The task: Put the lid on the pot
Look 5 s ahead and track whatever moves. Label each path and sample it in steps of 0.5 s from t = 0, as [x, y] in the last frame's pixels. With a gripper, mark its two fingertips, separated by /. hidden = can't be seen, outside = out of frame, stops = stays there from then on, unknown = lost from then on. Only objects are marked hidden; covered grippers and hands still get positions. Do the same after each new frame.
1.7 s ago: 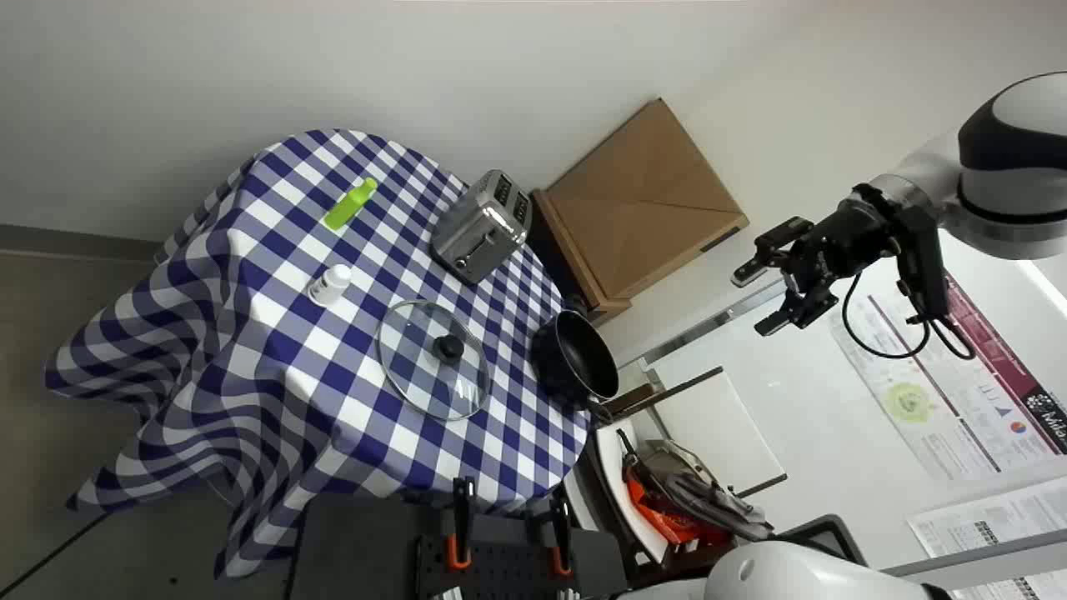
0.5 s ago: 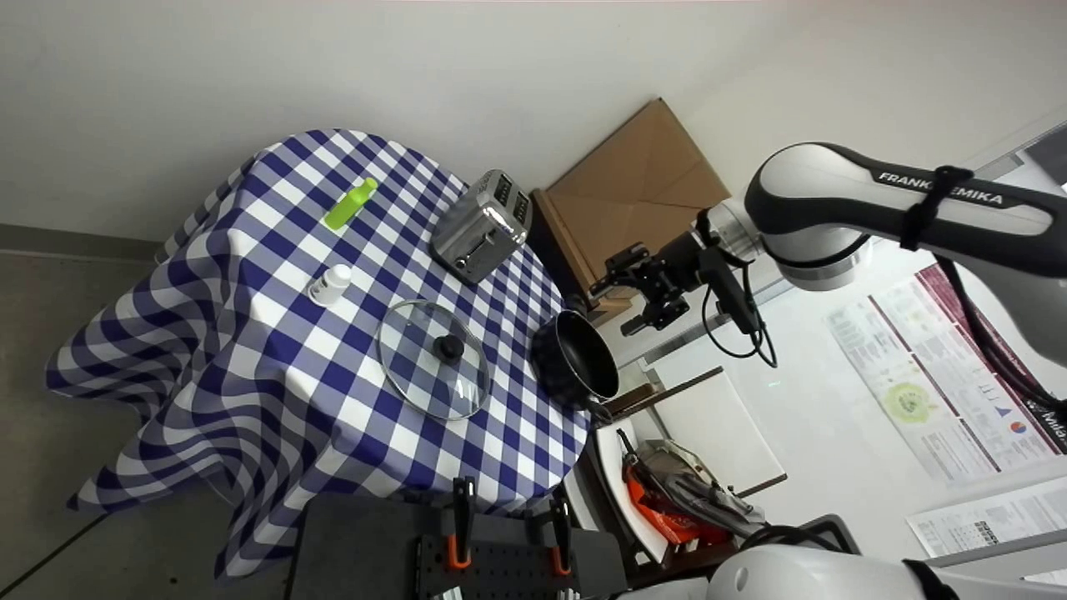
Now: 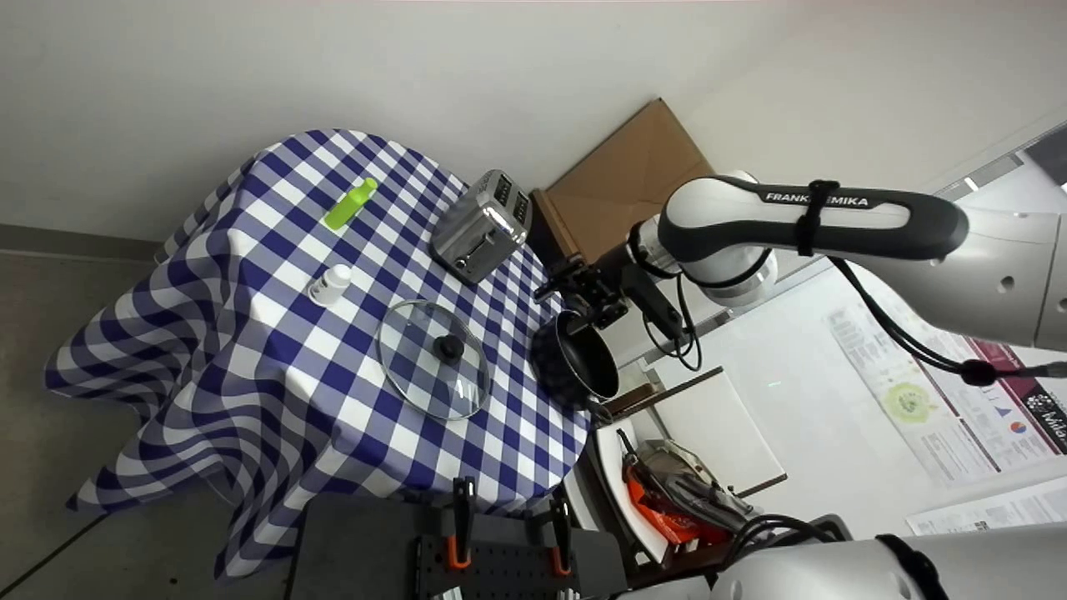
glass lid with black knob: [435, 360] [435, 360] [435, 360] [435, 360] [435, 360] [435, 360] [435, 360] [437, 359] [449, 356] [518, 335] [587, 315]
gripper: [568, 329]/[535, 301] [527, 330]/[494, 306] [507, 333]/[473, 311] [497, 344]/[463, 324] [490, 358]/[455, 341] [483, 364]/[447, 350] [474, 357]/[439, 342] [460, 353]/[440, 346] [468, 353]/[449, 345] [522, 344]/[506, 329] [609, 320]/[598, 300]

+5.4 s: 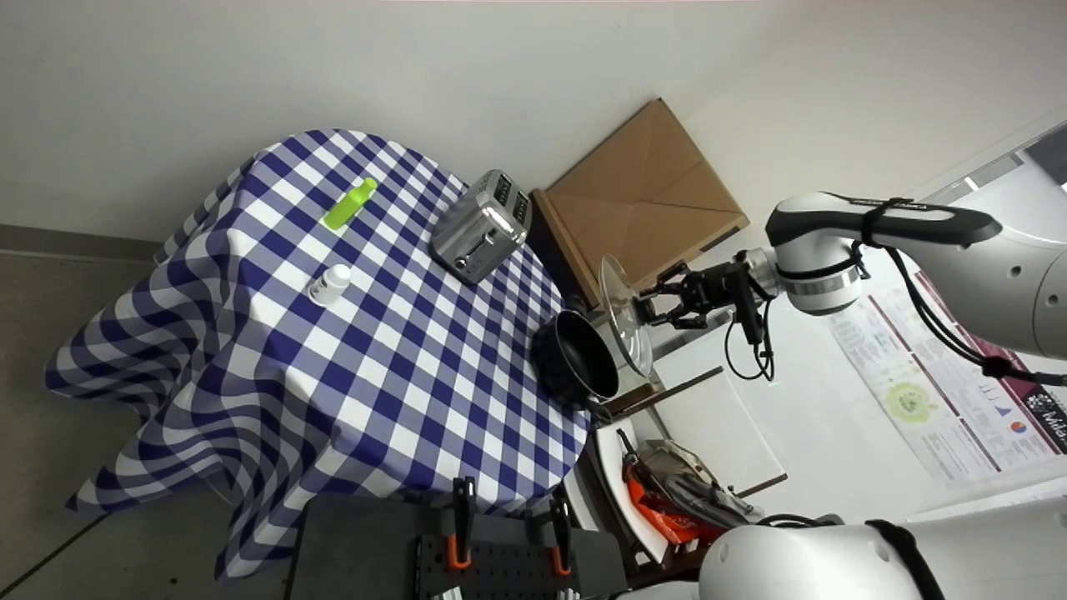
glass lid with black knob: [627, 315] [630, 316] [629, 330] [629, 347] [618, 349] [607, 350] [601, 350] [598, 349] stops
gripper: [647, 323]/[639, 302] [648, 322]/[639, 303] [653, 337]/[646, 318] [645, 356]/[638, 337] [630, 350]/[623, 331] [621, 355]/[614, 337] [617, 357]/[610, 339] [616, 357]/[609, 339] stops

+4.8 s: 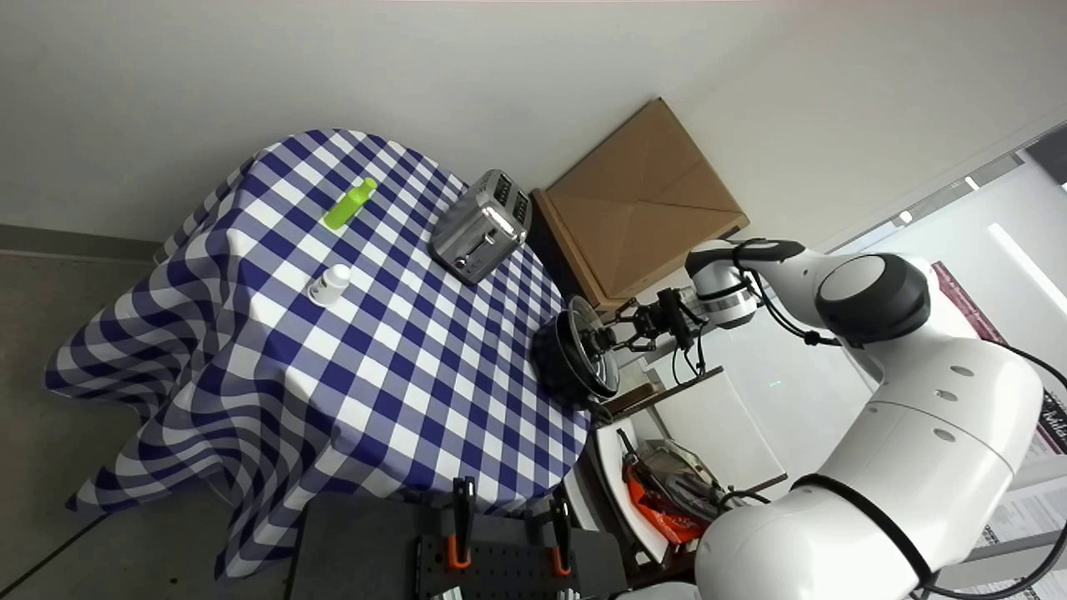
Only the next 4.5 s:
gripper: [611, 350]/[603, 333] [610, 354]/[602, 336] [615, 359]/[606, 342] [614, 359]/[603, 343] [608, 352]/[597, 337] [606, 350]/[595, 335] [604, 351]/[593, 336] [604, 355]/[591, 331] [634, 356]/[616, 322] [676, 366]/[652, 330]

